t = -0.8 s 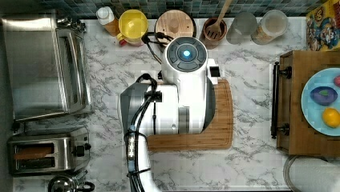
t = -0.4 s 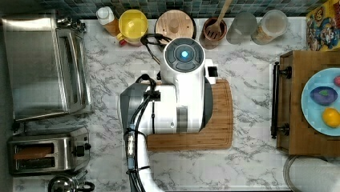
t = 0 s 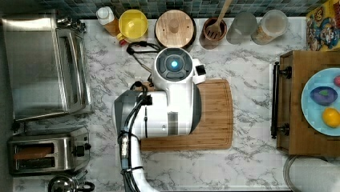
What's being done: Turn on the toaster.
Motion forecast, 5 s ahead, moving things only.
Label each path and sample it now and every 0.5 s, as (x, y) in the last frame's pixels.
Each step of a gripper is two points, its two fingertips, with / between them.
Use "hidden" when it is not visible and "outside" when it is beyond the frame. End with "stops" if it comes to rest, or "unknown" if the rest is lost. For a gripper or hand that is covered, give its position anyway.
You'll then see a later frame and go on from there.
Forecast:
gripper: (169, 91)/(165, 89) (143, 100)/(138, 98) (114, 115)/(109, 115) (90, 135)/(85, 135) (78, 155)/(73, 155) (74, 153)/(69, 154) (79, 150)/(74, 150) (83, 147)/(78, 147) (85, 146)/(80, 147) (86, 145)/(82, 145) (87, 143)/(83, 143)

